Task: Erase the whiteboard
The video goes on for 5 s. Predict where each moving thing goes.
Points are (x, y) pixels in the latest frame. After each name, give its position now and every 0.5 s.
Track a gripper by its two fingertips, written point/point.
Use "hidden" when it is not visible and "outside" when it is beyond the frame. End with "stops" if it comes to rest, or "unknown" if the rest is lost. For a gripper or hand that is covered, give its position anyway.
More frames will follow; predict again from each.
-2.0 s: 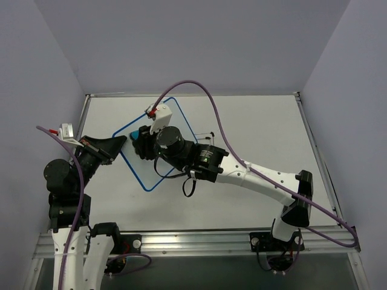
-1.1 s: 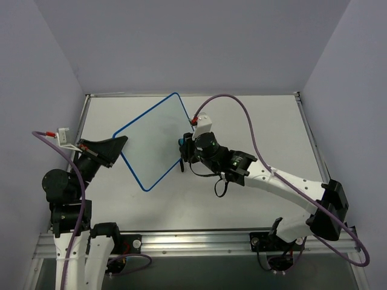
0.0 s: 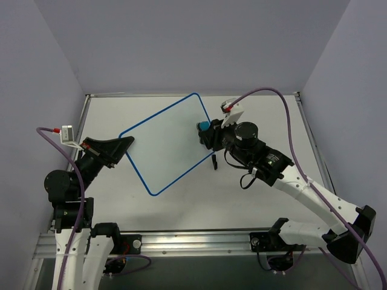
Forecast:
blue-framed whiteboard: (172, 143) (174, 146) (173, 143) (175, 146) (178, 154) (179, 155) (180, 155) (180, 151) (188, 129) (188, 130) (191, 132)
small blue eraser: (204, 129) (213, 136) (210, 129) (207, 120) (259, 100) (270, 138) (272, 141) (273, 141) (273, 141) hidden hidden
robot's left gripper: (132, 137)/(132, 137) (134, 138)/(134, 138) (134, 137)/(134, 137) (135, 138)/(135, 138) (141, 143)/(141, 143) (141, 144)/(141, 144) (144, 145)/(144, 145) (147, 134)/(147, 134) (155, 112)/(155, 112) (161, 110)/(161, 110) (165, 112)/(165, 112)
robot's right gripper: (200, 133)/(204, 131) (211, 140)/(215, 138) (208, 133)/(212, 131) (205, 123)/(209, 122) (257, 103)/(261, 104) (269, 137)/(272, 138) (263, 137)/(278, 141) (253, 114)/(273, 117) (251, 128)/(271, 130) (245, 130)/(266, 131) (242, 133)/(263, 132)

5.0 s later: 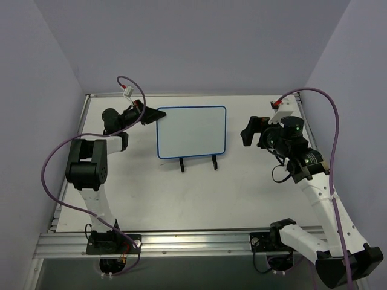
blue-framed whiteboard: (192, 132) (193, 132) (194, 133) (195, 133) (195, 136) (194, 137) (195, 140) stops
robot's left gripper: (165, 112)/(166, 112) (167, 112)/(167, 112) (167, 109)/(168, 109) (169, 112)/(169, 112) (171, 115)/(171, 115) (169, 117)/(169, 117) (169, 122)/(169, 122) (167, 129)/(167, 130) (164, 128)/(167, 131) (124, 105)/(135, 103) (85, 140)/(109, 134)
robot's right gripper: (242, 133)/(263, 132) (240, 134)/(262, 133) (239, 134)/(261, 132) (238, 135)/(260, 133) (238, 135)/(259, 133) (238, 135)/(259, 133) (237, 136)/(259, 133) (236, 136)/(257, 133) (236, 136)/(257, 133) (238, 135)/(261, 132) (272, 128)/(297, 136)

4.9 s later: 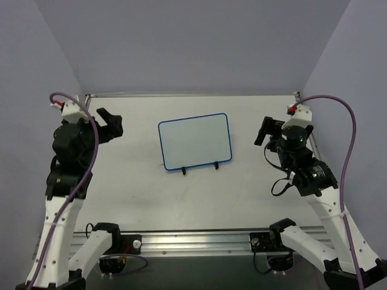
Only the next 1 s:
robot's left gripper: (96, 122)/(119, 116) (84, 162)/(108, 156) (86, 162)/(110, 157)
robot's right gripper: (260, 130)/(285, 135) (276, 136)/(302, 143) (273, 140)/(299, 146)

